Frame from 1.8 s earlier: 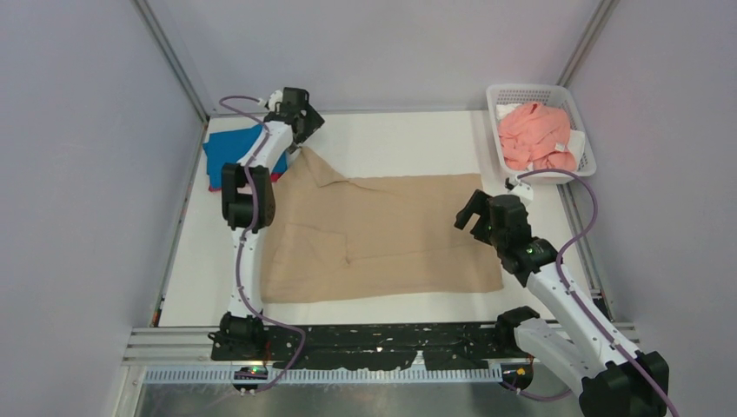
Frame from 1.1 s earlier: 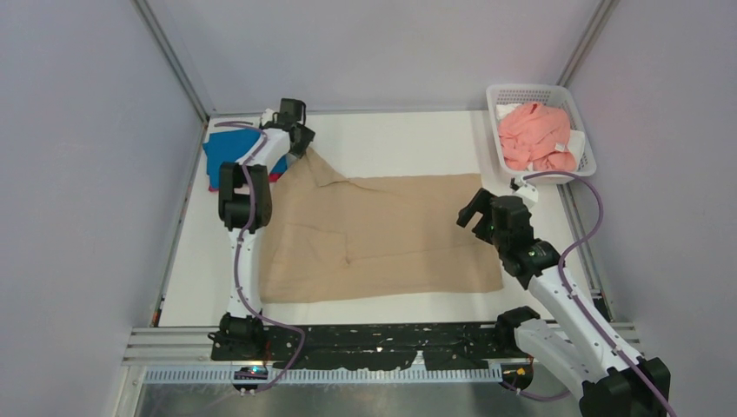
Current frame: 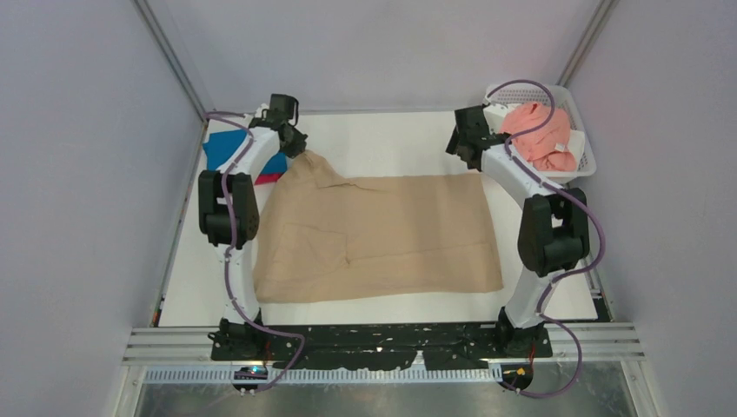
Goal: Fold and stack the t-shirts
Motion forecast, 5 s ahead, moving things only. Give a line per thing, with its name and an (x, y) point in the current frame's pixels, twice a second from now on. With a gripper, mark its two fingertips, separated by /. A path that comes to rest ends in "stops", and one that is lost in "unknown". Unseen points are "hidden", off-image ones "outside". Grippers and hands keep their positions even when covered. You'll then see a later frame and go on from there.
tan t-shirt: (374, 235) (374, 235) (374, 236) (374, 236) (375, 237) (379, 240) (379, 244) (379, 250) stops
robot's left gripper: (302, 151)/(302, 150) (298, 162)/(299, 162) (299, 180)/(300, 179) (299, 176)/(299, 175) (295, 181)/(296, 181) (283, 199)/(284, 198) (272, 222)/(273, 222) (272, 240)/(272, 240) (274, 249)/(275, 249) (274, 251)/(275, 251) (275, 267)/(276, 267)
robot's right gripper: (461, 150)/(491, 162) (466, 159)/(487, 165) (467, 171)/(484, 176) (473, 175)/(478, 176) (474, 174)/(475, 175) (481, 171)/(483, 172) (483, 179)/(484, 179) (486, 189)/(487, 189) (487, 202)/(488, 202) (488, 206)/(490, 206) (488, 221)/(489, 221)

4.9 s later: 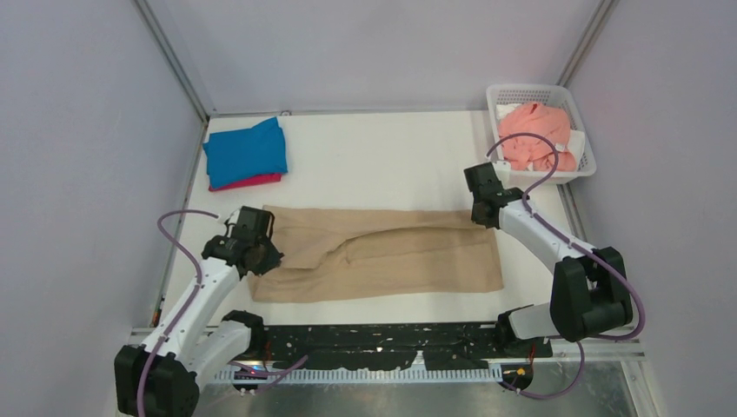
robot's left gripper: (275, 263)/(276, 263) (260, 283)/(283, 268) (279, 248)/(308, 231) (291, 221)/(319, 206) (267, 274)/(293, 258) (278, 284)/(289, 276) (282, 277)/(282, 276) (281, 278)/(282, 278) (279, 286)/(295, 274) (287, 254)/(312, 235) (300, 237)/(326, 218)
robot's right gripper: (488, 218)/(490, 219) (485, 233)/(508, 238) (454, 202)/(486, 210) (436, 209)/(465, 216) (436, 212)/(465, 219) (438, 215)/(466, 221) (439, 215)/(467, 222) (439, 216)/(468, 222) (440, 217)/(469, 224) (444, 198)/(472, 208) (448, 193)/(475, 204)

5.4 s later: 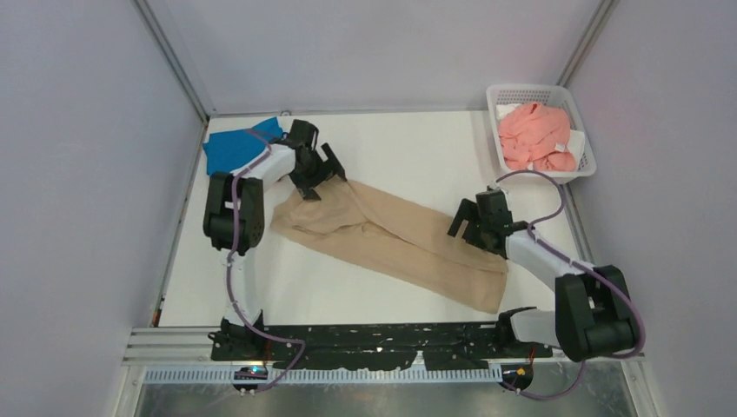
tan t-shirt: (389, 238) (393, 234) (395, 233) (383, 231) (362, 227) (362, 217) stops
robot's left gripper: (322, 198)/(346, 180) (344, 165)/(369, 150) (329, 189)/(359, 176) (346, 196)/(374, 184) (348, 167)/(372, 151) (342, 151)/(362, 132) (335, 149)/(355, 130) (335, 149)/(355, 130) (324, 157)/(349, 140) (305, 239)/(336, 230) (320, 310)/(341, 304)
robot's right gripper: (450, 231)/(478, 243) (432, 267)/(463, 268) (433, 248)/(465, 249) (422, 259)/(452, 260) (377, 286)/(400, 279) (391, 286)/(415, 276) (394, 289)/(404, 287) (404, 302)/(408, 301) (403, 290)/(420, 286) (406, 291)/(425, 285) (403, 299)/(421, 295)

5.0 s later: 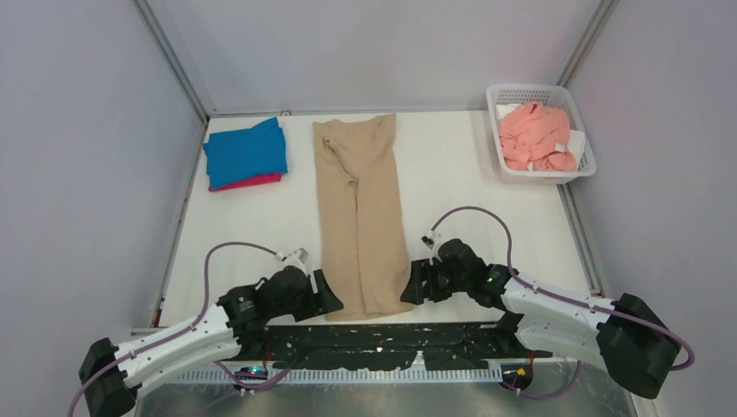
tan t-shirt: (362, 217) (362, 217) (362, 219) (363, 221) (361, 205) (360, 195) (360, 186) stops
robot's left gripper: (322, 310)/(341, 304) (329, 314)/(332, 313) (331, 315)/(332, 315) (334, 309)/(335, 309) (326, 274)/(327, 274) (324, 248)/(325, 248) (326, 216)/(327, 216) (326, 200)/(326, 200) (327, 191)/(327, 191) (319, 195)/(335, 187) (306, 206)/(332, 193)
robot's right gripper: (402, 299)/(419, 294) (399, 300)/(413, 297) (409, 311)/(410, 310) (409, 307)/(410, 307) (400, 279)/(401, 279) (398, 240)/(399, 240) (394, 201)/(396, 201) (392, 188)/(393, 188) (392, 179)/(393, 179) (388, 176)/(400, 178) (393, 179)/(418, 181)

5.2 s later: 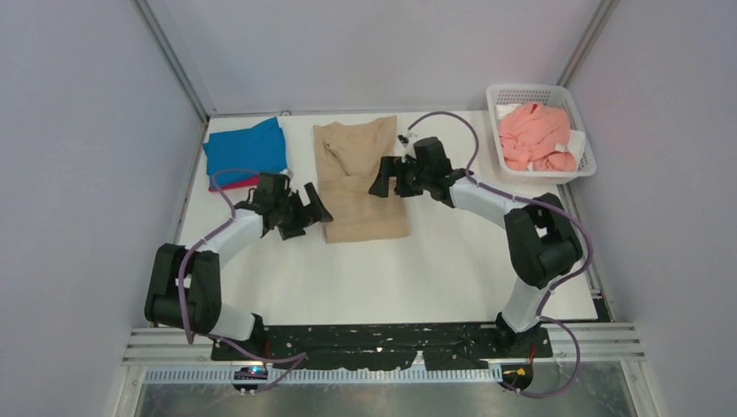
tan t-shirt: (362, 181) (362, 181) (362, 181) (361, 180) (360, 177) (359, 183) (357, 199) (356, 217) stops
robot's left gripper: (306, 231)/(331, 217) (304, 243)/(329, 230) (321, 241)/(331, 236) (331, 232)/(332, 232) (330, 233)/(331, 233) (330, 233)/(331, 233) (320, 239)/(321, 238) (303, 248)/(304, 248) (301, 221)/(302, 221) (305, 202)/(306, 202) (313, 188)/(314, 188)
robot's right gripper: (371, 191)/(395, 190) (350, 165)/(374, 162) (388, 173)/(418, 171) (402, 219)/(430, 218) (399, 233)/(417, 233) (402, 231)/(403, 232) (396, 244)/(397, 244) (398, 254)/(398, 253) (398, 224)/(399, 224) (400, 207)/(401, 207) (401, 196)/(402, 197)

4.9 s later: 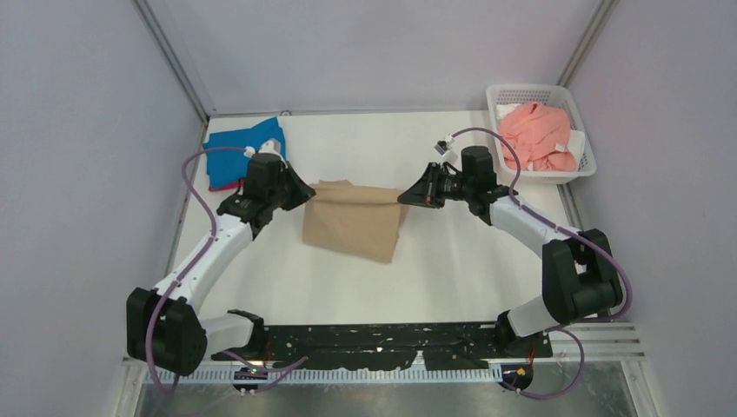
robot's left gripper: (311, 191)/(312, 191) (322, 177)/(323, 177) (317, 178)/(338, 166) (332, 182)/(355, 170) (331, 226)/(354, 213) (310, 226)/(336, 215) (316, 185)/(344, 175) (314, 195)/(339, 181) (301, 191)/(329, 179) (293, 217)/(323, 209) (306, 217)/(326, 211)
robot's right gripper: (400, 199)/(401, 199) (403, 186)/(404, 187) (400, 169)/(414, 183) (373, 182)/(388, 188) (371, 219)/(385, 228) (399, 212)/(417, 218) (375, 180)/(393, 184) (364, 180)/(379, 191) (377, 169)/(401, 174) (431, 201)/(456, 211) (439, 195)/(464, 205)

